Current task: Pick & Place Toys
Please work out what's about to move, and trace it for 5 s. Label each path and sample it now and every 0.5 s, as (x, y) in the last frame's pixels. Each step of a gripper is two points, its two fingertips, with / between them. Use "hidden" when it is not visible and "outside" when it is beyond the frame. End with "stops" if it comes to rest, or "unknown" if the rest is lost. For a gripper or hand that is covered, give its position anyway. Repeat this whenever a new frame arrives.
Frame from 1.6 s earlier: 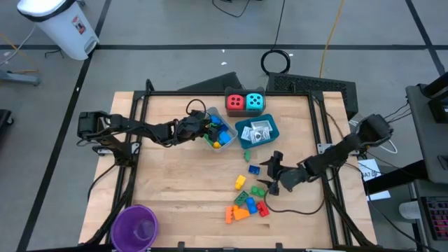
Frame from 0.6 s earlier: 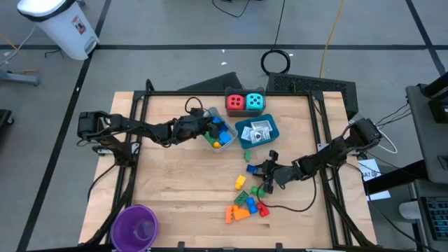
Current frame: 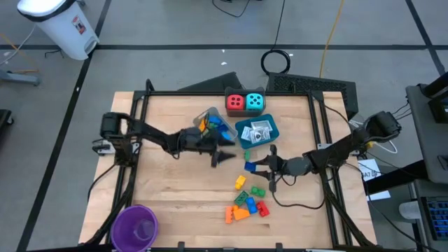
dark blue toy brick: (250, 167) (250, 167) (250, 167) (245, 160) (237, 149) (229, 137) (224, 131) (221, 129) stops
small green toy brick: (247, 155) (247, 155) (247, 155) (247, 155) (247, 155) (247, 155) (247, 158) (247, 164) (248, 169) stops
robot's left gripper: (235, 144)/(236, 155) (251, 163)/(251, 179) (254, 162)/(254, 179) (254, 163)/(253, 179) (253, 164)/(253, 178) (247, 153)/(248, 159) (210, 125)/(217, 129) (210, 124)/(218, 128) (211, 124)/(219, 128) (214, 123)/(222, 128) (216, 124)/(224, 128)
robot's right gripper: (251, 170)/(251, 165) (250, 170)/(250, 165) (250, 170)/(250, 165) (252, 173)/(252, 167) (252, 172)/(252, 167) (251, 169)/(251, 162) (251, 172)/(251, 161) (248, 165)/(251, 154) (246, 174)/(247, 164) stops

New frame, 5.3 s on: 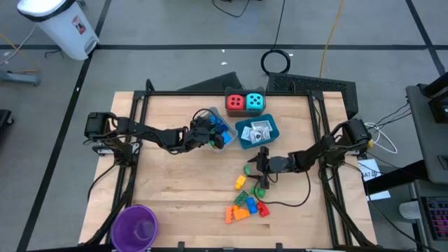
small green toy brick: (247, 170) (246, 168) (246, 166) (247, 167) (247, 168) (247, 167) (233, 145) (225, 132) (227, 132) stops
robot's left gripper: (217, 125)/(224, 129) (217, 125)/(224, 129) (231, 137)/(235, 144) (235, 160)/(236, 171) (247, 163)/(247, 174) (248, 167)/(248, 172) (235, 145)/(237, 149) (216, 127)/(219, 129) (212, 122)/(223, 129) (218, 126)/(229, 135) (223, 130)/(233, 140)

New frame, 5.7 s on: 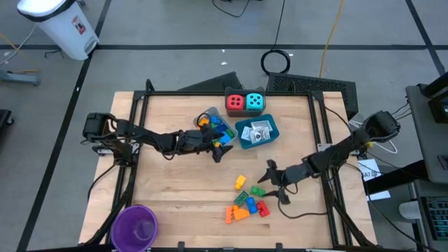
bright green toy brick: (258, 191) (256, 190) (255, 183) (254, 174) (253, 169) (253, 171) (253, 171) (243, 155) (229, 134) (227, 137) (226, 137)
robot's left gripper: (225, 134)/(233, 146) (225, 134)/(233, 146) (225, 134)/(233, 146) (230, 140)/(236, 153) (235, 151)/(239, 170) (251, 158)/(253, 179) (251, 164)/(252, 177) (249, 157)/(251, 164) (222, 129)/(226, 134) (218, 128)/(226, 134) (218, 128)/(227, 135)
robot's right gripper: (260, 194)/(257, 183) (259, 198)/(256, 186) (256, 185)/(255, 178) (257, 170)/(257, 165) (253, 172)/(253, 167) (254, 175)/(253, 170) (254, 175)/(253, 170) (255, 174)/(255, 165) (259, 174)/(259, 164) (258, 173)/(258, 163) (261, 183)/(259, 174)

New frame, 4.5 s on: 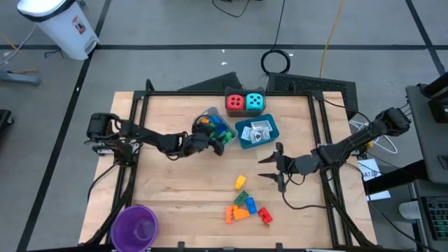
red toy brick: (265, 215) (264, 213) (264, 212) (264, 210) (256, 197) (255, 195) (253, 192) (251, 190) (251, 189) (247, 158) (244, 127)
robot's left gripper: (218, 128)/(226, 134) (218, 128)/(227, 135) (221, 127)/(230, 133) (224, 136)/(232, 142) (224, 137)/(232, 143) (225, 138)/(232, 144) (224, 138)/(232, 145) (225, 138)/(232, 145) (225, 138)/(232, 145) (232, 146)/(237, 155) (246, 165)/(249, 176)
robot's right gripper: (258, 173)/(258, 163) (261, 183)/(259, 174) (273, 224)/(267, 215) (273, 222)/(271, 218) (265, 208)/(264, 203) (267, 214)/(264, 199) (259, 201)/(259, 186) (255, 195)/(254, 181) (254, 192)/(254, 185) (258, 185)/(257, 178) (258, 175)/(258, 174)

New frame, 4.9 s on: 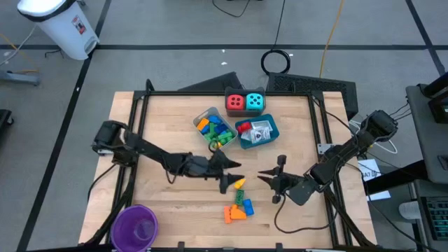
red toy brick: (244, 127) (244, 128) (244, 128) (244, 129) (244, 129) hidden (241, 128) (233, 132) (232, 129) stops
robot's left gripper: (241, 164)/(244, 175) (250, 162)/(253, 174) (242, 146)/(247, 158) (233, 137)/(239, 147) (232, 132)/(238, 141) (233, 133)/(238, 143) (236, 131)/(241, 141) (241, 124)/(245, 138) (242, 124)/(245, 138) (242, 127)/(245, 141) (243, 130)/(245, 143)
robot's right gripper: (258, 175)/(258, 172) (258, 175)/(258, 173) (248, 156)/(251, 146) (245, 132)/(246, 121) (242, 134)/(242, 126) (242, 123)/(242, 119) (238, 130)/(238, 126) (229, 136)/(229, 132) (230, 132)/(229, 128) (230, 131)/(229, 127) (232, 130)/(232, 125)

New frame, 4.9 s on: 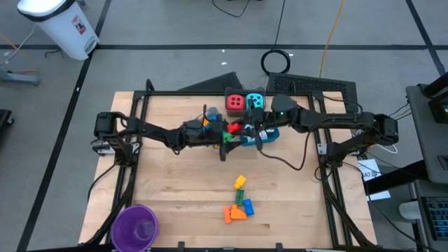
red toy brick: (234, 127) (235, 129) (235, 131) (234, 132) (227, 127) (221, 123) (217, 119) stops
robot's left gripper: (243, 129)/(245, 143) (243, 129)/(245, 143) (243, 130)/(245, 143) (243, 132)/(244, 139) (221, 121)/(225, 125) (208, 120)/(220, 128) (219, 127)/(228, 134) (225, 132)/(233, 140) (227, 134)/(234, 143) stops
robot's right gripper: (232, 130)/(231, 125) (233, 135)/(233, 130) (234, 136)/(233, 132) (233, 138)/(232, 132) (251, 142)/(249, 130) (255, 173)/(251, 161) (257, 208)/(251, 197) (249, 209)/(243, 198) (259, 180)/(260, 168) (261, 182)/(265, 171) (263, 190)/(263, 179)

